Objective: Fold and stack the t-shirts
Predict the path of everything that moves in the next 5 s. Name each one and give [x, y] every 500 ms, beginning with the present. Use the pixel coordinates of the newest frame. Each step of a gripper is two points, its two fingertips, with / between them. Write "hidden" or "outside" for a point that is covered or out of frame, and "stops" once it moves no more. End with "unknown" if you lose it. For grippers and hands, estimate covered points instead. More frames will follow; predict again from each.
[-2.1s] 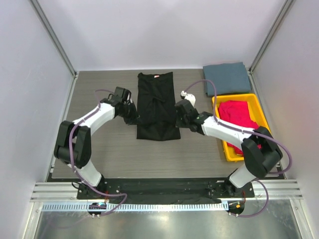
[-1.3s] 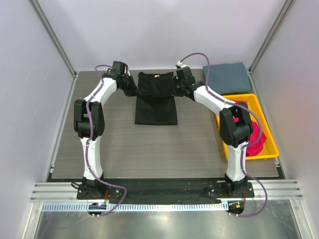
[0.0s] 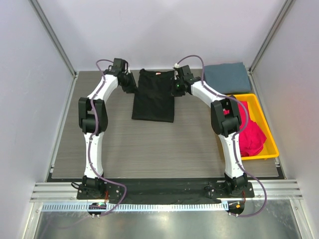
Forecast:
robot's left gripper: [137, 92]/[139, 91] [141, 96]/[143, 95] [140, 101]/[142, 100] [144, 122]/[145, 121] [139, 116]/[141, 115] [136, 119]/[138, 118] [133, 115]/[136, 114] [132, 122]/[135, 120] [133, 121]/[135, 120] [133, 123]/[135, 121] [136, 125]/[136, 125]
robot's right gripper: [170, 96]/[171, 96] [171, 96]/[172, 96] [172, 99]/[173, 99] [169, 124]/[170, 124] [170, 122]/[172, 122] [166, 116]/[167, 116] [170, 120]/[172, 120] [172, 123]/[175, 123] [173, 123]/[176, 123] [174, 123]/[175, 123] [177, 125]/[177, 125]

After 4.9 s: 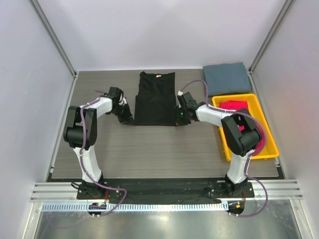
black t-shirt: [156, 100] [162, 116] [165, 126] [166, 121] [166, 114] [166, 106] [169, 97] [173, 93] [173, 93] [173, 94] [172, 97]
robot's left gripper: [136, 124]/[136, 124] [140, 141]/[140, 141] [139, 150]/[139, 150] [142, 130]/[142, 130] [146, 105]/[146, 105] [149, 85]/[149, 85] [159, 77]/[159, 77] [158, 73]/[160, 71] [149, 80]/[152, 78] [150, 93]/[152, 91] [152, 97]/[152, 97]
robot's right gripper: [176, 125]/[176, 125] [185, 142]/[185, 142] [187, 151]/[187, 151] [188, 142]/[188, 142] [191, 116]/[191, 116] [187, 99]/[187, 99] [191, 90]/[191, 90] [195, 88]/[196, 88] [195, 90]/[199, 91] [187, 104]/[192, 106] [182, 111]/[183, 112]

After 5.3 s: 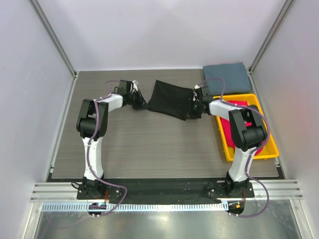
black t-shirt: [171, 100] [169, 118] stops
robot's left gripper: [150, 107]/[150, 107] [148, 123]/[150, 122] [152, 106]/[154, 105] [152, 102]/[154, 102] [155, 105]/[156, 104] [154, 103]/[156, 103] [157, 96]/[158, 96] [152, 101]/[154, 100] [152, 106]/[154, 105] [152, 105]/[154, 105] [146, 98]/[148, 97]
robot's right gripper: [185, 118]/[185, 118] [187, 133]/[191, 134] [187, 113]/[191, 114] [187, 112]/[188, 112] [189, 108]/[189, 108] [186, 107]/[186, 107] [187, 106]/[189, 106] [189, 117]/[195, 118] [186, 126]/[191, 127] [189, 130]/[189, 130] [189, 120]/[197, 121]

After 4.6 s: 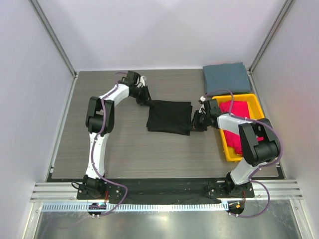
black t-shirt: [169, 117] [169, 117] [169, 117] [172, 115] [178, 110] [194, 92] [210, 82] [218, 78] [220, 78] stops
robot's left gripper: [152, 105]/[154, 105] [144, 93]/[146, 92] [142, 114]/[144, 114] [144, 116]/[146, 116] [143, 115]/[145, 115] [142, 116]/[144, 116] [141, 116]/[143, 116] [140, 117]/[143, 117] stops
robot's right gripper: [189, 129]/[190, 130] [189, 115]/[197, 117] [185, 109]/[193, 110] [186, 108]/[190, 108] [192, 99]/[192, 99] [205, 78]/[205, 78] [218, 64]/[218, 64] [233, 58]/[233, 58] [236, 61]/[236, 61] [238, 57]/[238, 57] [239, 55]/[247, 52]

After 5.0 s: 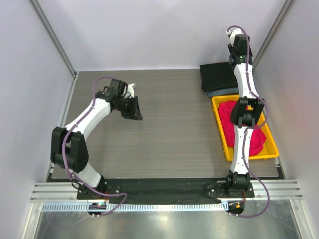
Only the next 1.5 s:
robot's left gripper: [139, 119]/[142, 118] [138, 107]/[142, 106] [128, 99]/[142, 99] [123, 102]/[137, 102]
robot's right gripper: [239, 55]/[247, 52] [209, 58]/[228, 58] [207, 90]/[222, 96] [206, 93]/[221, 99]

